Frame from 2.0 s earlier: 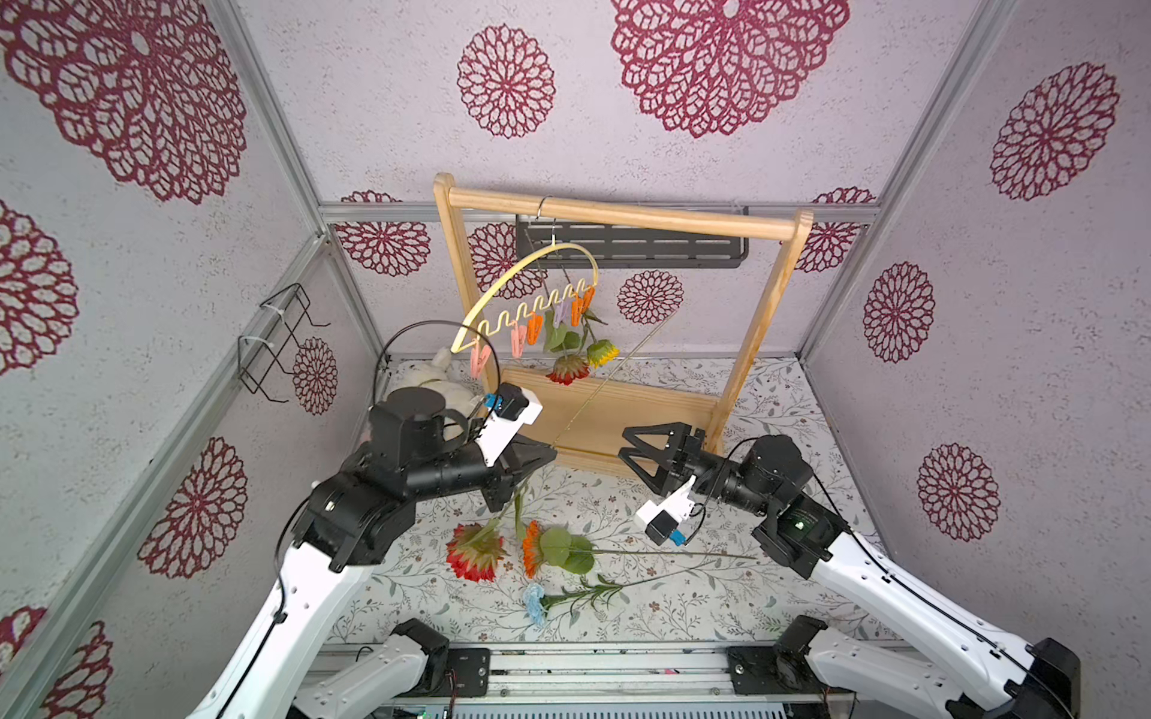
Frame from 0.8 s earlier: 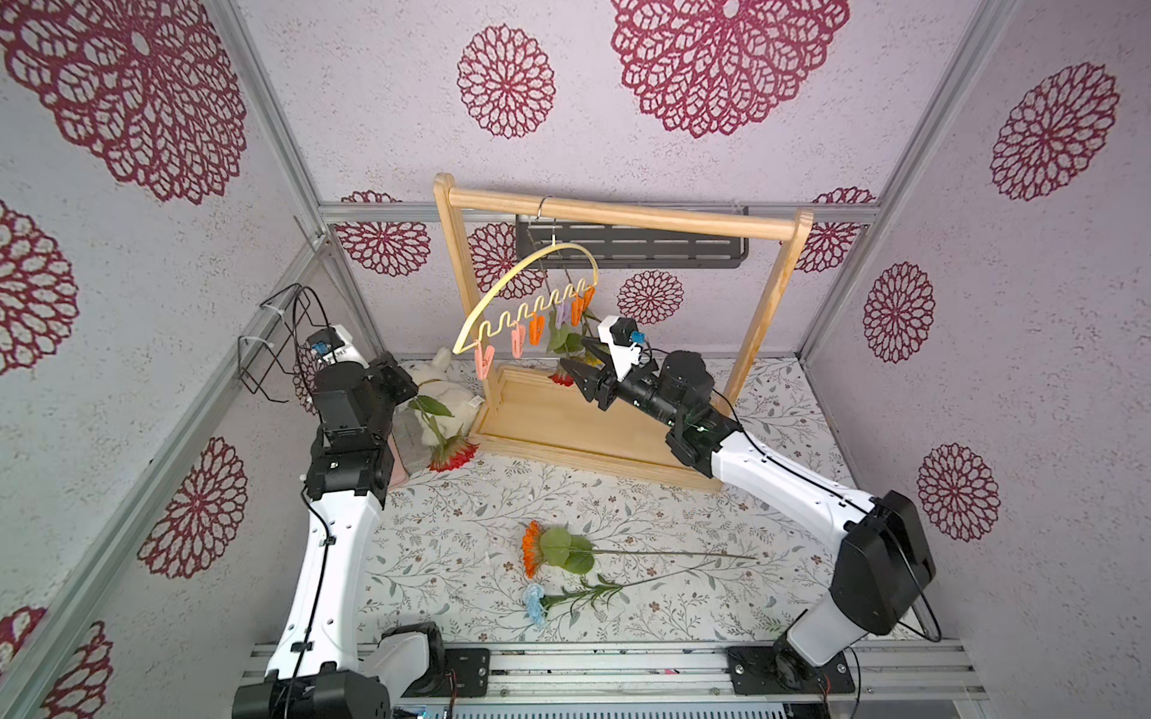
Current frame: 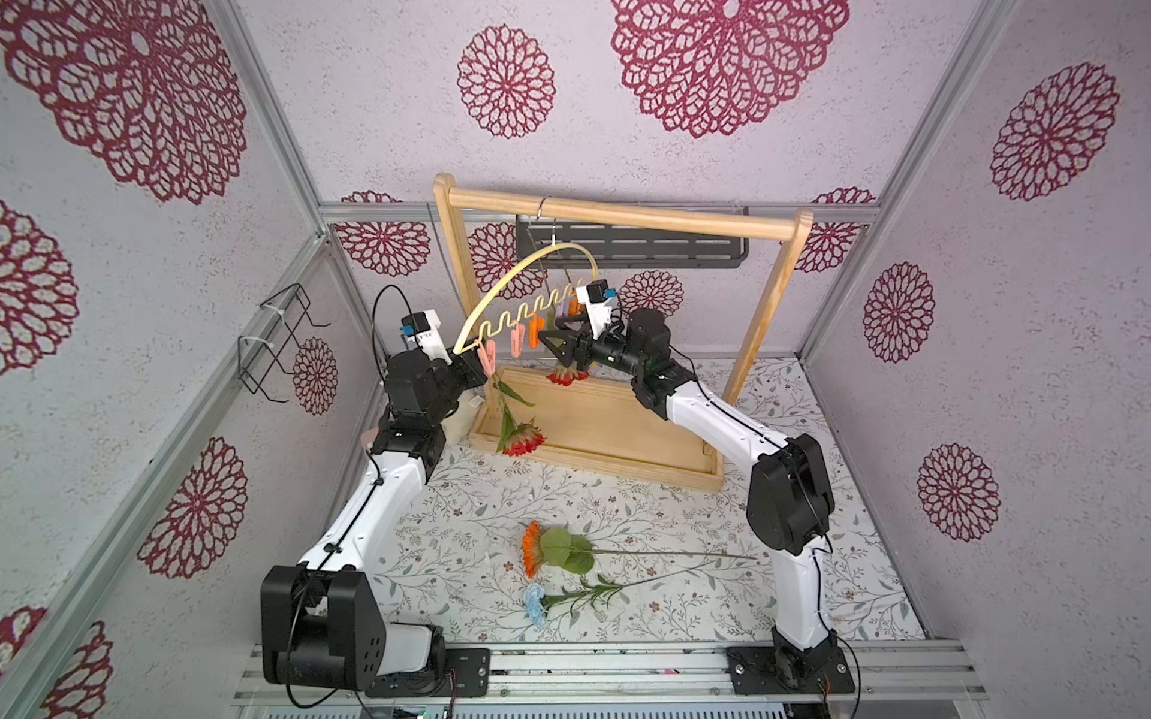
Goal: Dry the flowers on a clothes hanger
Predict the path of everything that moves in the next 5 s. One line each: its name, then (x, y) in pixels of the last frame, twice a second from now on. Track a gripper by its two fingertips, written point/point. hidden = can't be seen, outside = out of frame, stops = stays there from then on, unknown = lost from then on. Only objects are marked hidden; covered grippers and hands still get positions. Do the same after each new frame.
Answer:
red flower with long stem: (487, 376) (501, 365) (515, 359) (523, 358) (530, 358) (534, 358) (534, 358) (535, 356) (541, 348) stops
robot's left gripper: (479, 340)/(481, 339) (493, 336)/(495, 335) (505, 325)/(507, 324) (515, 325)/(516, 325) (517, 324)/(518, 323) (520, 323)/(521, 323) (520, 322)/(521, 321) (521, 322)/(523, 321) (517, 321)/(525, 317) (504, 329)/(518, 322) (467, 355)/(491, 345)
robot's right gripper: (540, 333)/(556, 320) (532, 326)/(547, 314) (531, 323)/(545, 314) (532, 324)/(538, 320) (536, 333)/(539, 328) (536, 334)/(539, 330) (535, 336)/(539, 330) (535, 349)/(543, 338) (549, 345)/(559, 331) (573, 355)/(585, 340) (600, 446)/(604, 415)

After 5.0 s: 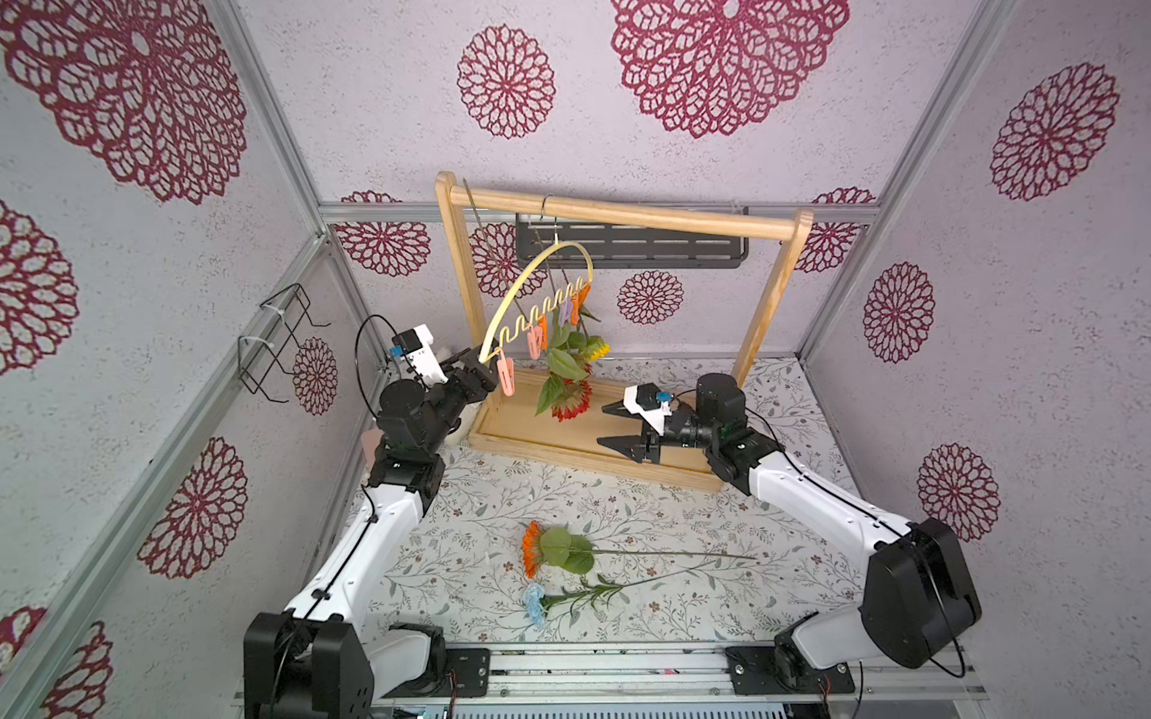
orange flower with long stem: (597, 550) (597, 550) (597, 550) (597, 548) (596, 536) (591, 516) (587, 498) (582, 488) (578, 489) stops
robot's left gripper: (471, 351)/(494, 342) (411, 419)/(454, 396) (394, 443)/(435, 414) (385, 453)/(428, 423) (355, 439)/(408, 414) (314, 376)/(373, 355) (477, 342)/(513, 365) (582, 447)/(599, 454) (594, 468)/(605, 471) (602, 467)/(602, 467) (600, 460)/(601, 461)
robot's right gripper: (599, 440)/(603, 410) (641, 550)/(630, 519) (648, 571)/(641, 548) (641, 559)/(640, 552) (637, 537)/(637, 535) (643, 483)/(643, 481) (641, 451)/(641, 450) (638, 432)/(637, 431) (616, 438)/(616, 437) (609, 447)/(609, 446) (611, 448)/(609, 443)

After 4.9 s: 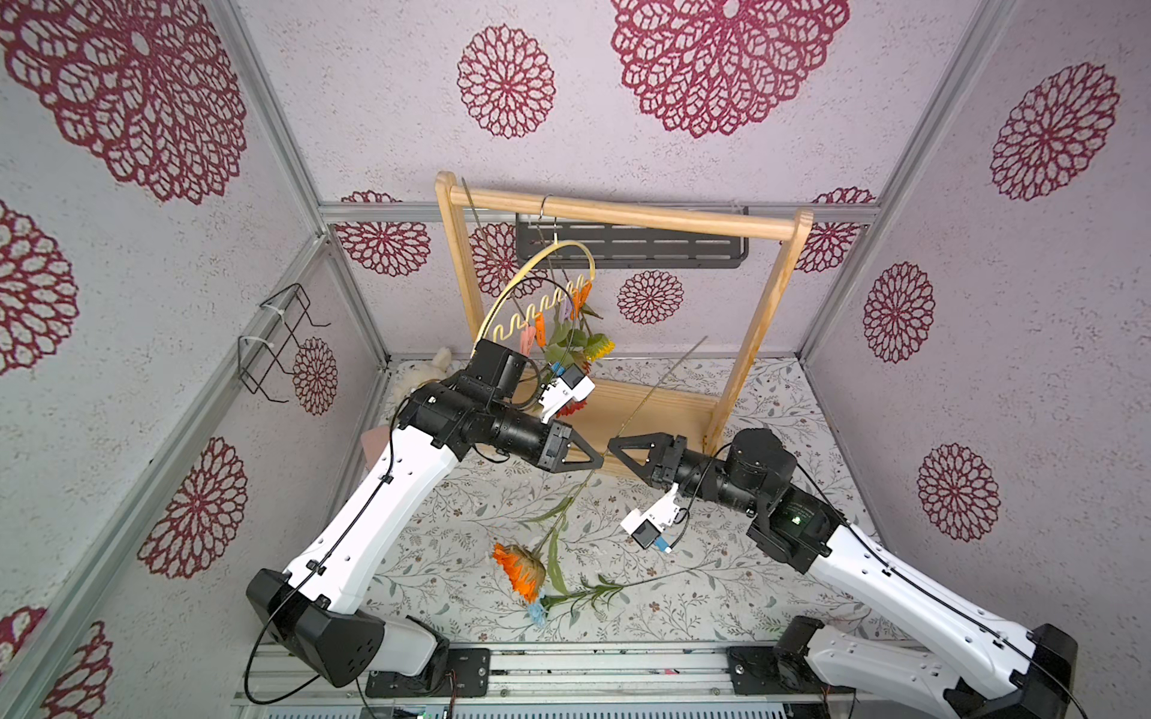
orange flower with long stem: (572, 498) (555, 448) (545, 418) (559, 424) (573, 430) (578, 431) (585, 439) (587, 442) (589, 448) (561, 426) (488, 413)
robot's left gripper: (601, 464)/(602, 464) (570, 432)/(571, 433) (527, 396)/(529, 397) (572, 417)/(573, 419) (584, 424)/(585, 426) (592, 428)/(593, 430) (599, 412)/(606, 427) (602, 435)/(603, 436) (598, 436)/(601, 441) (578, 422)/(580, 423) (498, 410)/(499, 411)
robot's right gripper: (610, 448)/(608, 444) (616, 457)/(619, 442) (585, 459)/(596, 422) (612, 405)/(615, 363) (600, 399)/(601, 376) (599, 398)/(598, 390) (595, 396)/(595, 394) (596, 395)/(596, 394) (595, 398)/(595, 397) (594, 406)/(595, 385) (585, 378)/(595, 361)

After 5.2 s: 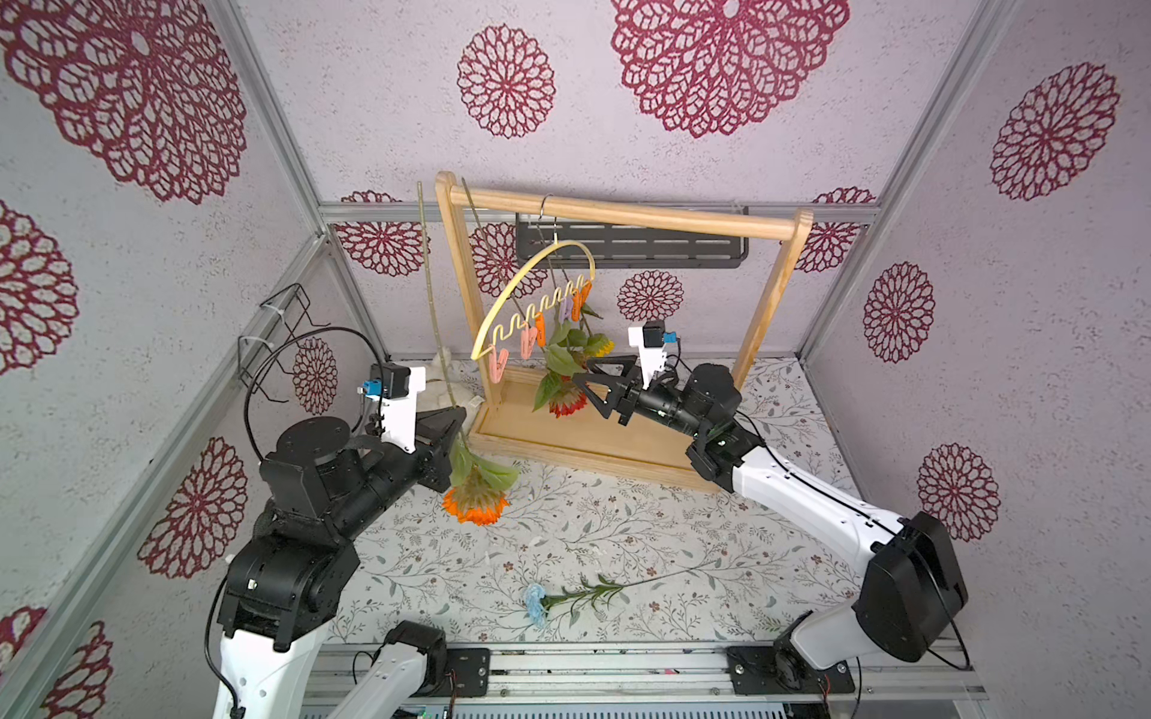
orange flower with long stem: (455, 410) (441, 399) (459, 376) (475, 357) (485, 355) (493, 355) (499, 357) (504, 360) (509, 360) stops
robot's left gripper: (464, 409)/(466, 410) (411, 408)/(413, 408) (460, 370)/(462, 369) (478, 342)/(480, 342) (489, 333)/(490, 333) (494, 333)/(496, 333) (496, 335)/(497, 335) (501, 337)/(502, 337) (508, 339)/(508, 339) stops
robot's right gripper: (573, 377)/(586, 362) (549, 357)/(568, 343) (533, 339)/(553, 328) (528, 333)/(544, 322) (525, 336)/(540, 324) (524, 336)/(536, 325) (530, 350)/(544, 338) (532, 344)/(546, 330) (530, 336)/(544, 322) (529, 337)/(542, 325) (523, 337)/(534, 326)

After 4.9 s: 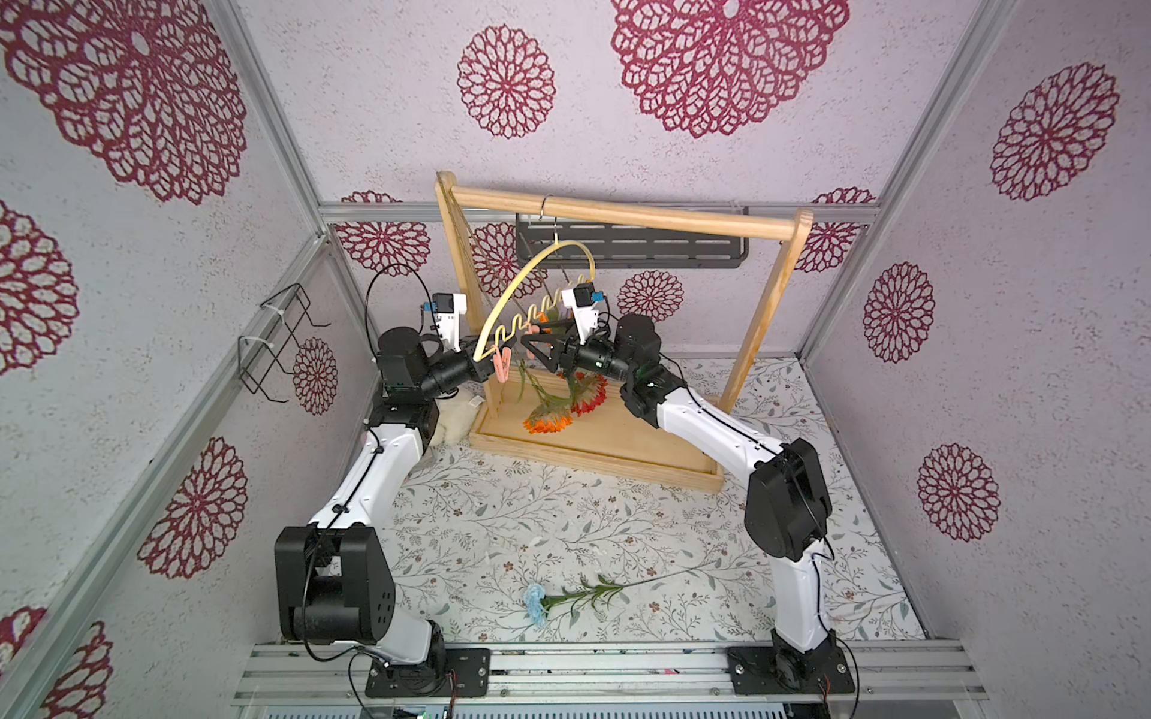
robot's left gripper: (514, 338)/(514, 338) (516, 342)/(517, 342) (517, 348)/(518, 348) (516, 338)/(517, 338) (516, 336)/(517, 336) (517, 336)/(517, 336) (517, 335)/(517, 335) (516, 334)/(519, 334) (512, 338)/(519, 337) (483, 352)/(498, 352) (433, 415)/(458, 399)
robot's right gripper: (523, 337)/(535, 326) (522, 335)/(527, 330) (525, 339)/(528, 334) (523, 340)/(527, 336) (524, 344)/(529, 336) (525, 344)/(528, 339) (524, 345)/(529, 338) (525, 354)/(532, 342) (543, 356)/(551, 342) (583, 423)/(590, 393) (632, 544)/(623, 509)

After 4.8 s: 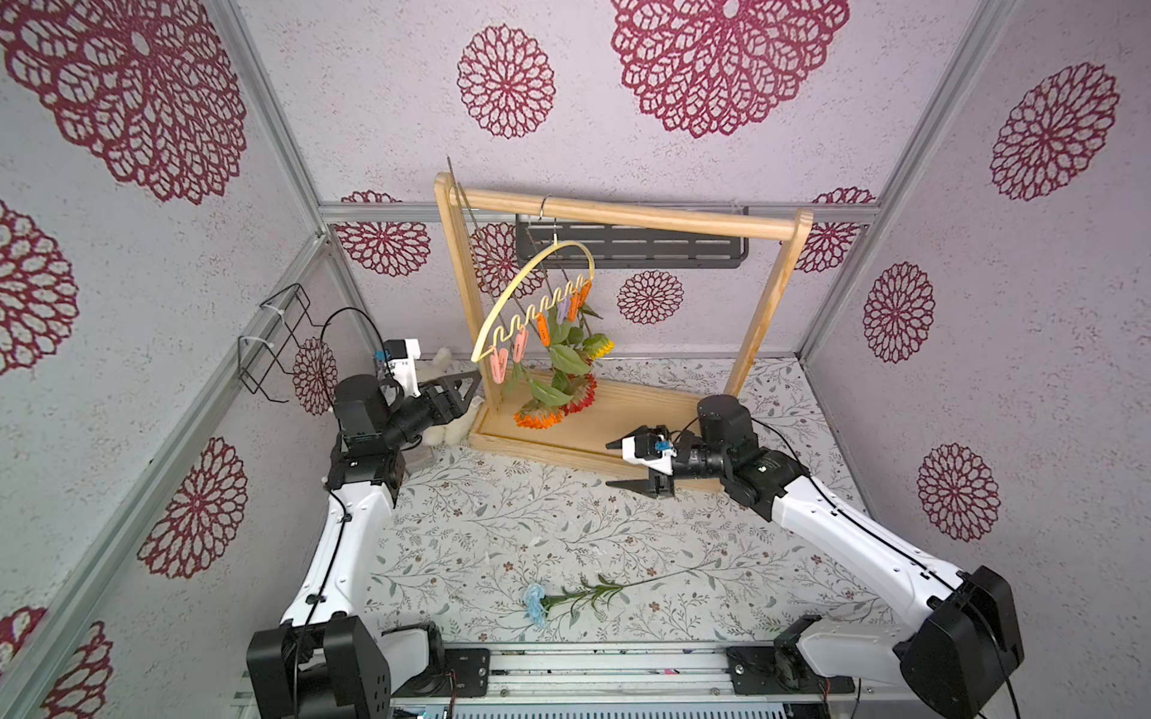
light blue flower with long stem: (599, 590) (599, 590) (599, 590) (592, 561) (585, 533) (572, 524) (550, 528) (543, 531) (540, 531) (527, 518) (516, 509)
robot's left gripper: (460, 380)/(479, 375) (431, 453)/(456, 432) (438, 470)/(460, 448) (476, 468)/(497, 453) (500, 469)/(521, 459) (549, 491)/(565, 493) (561, 496)/(572, 498) (568, 497)/(570, 498) (568, 498)/(569, 499) (550, 492)/(551, 493) (542, 496)/(543, 498)
robot's right gripper: (607, 484)/(607, 448) (649, 588)/(635, 558) (648, 592)/(641, 576) (643, 572)/(642, 570) (626, 510)/(625, 509) (601, 485)/(600, 484) (570, 484)/(570, 483) (561, 479)/(561, 479) (566, 483)/(559, 480) (587, 489)/(582, 469) (566, 495)/(571, 458)

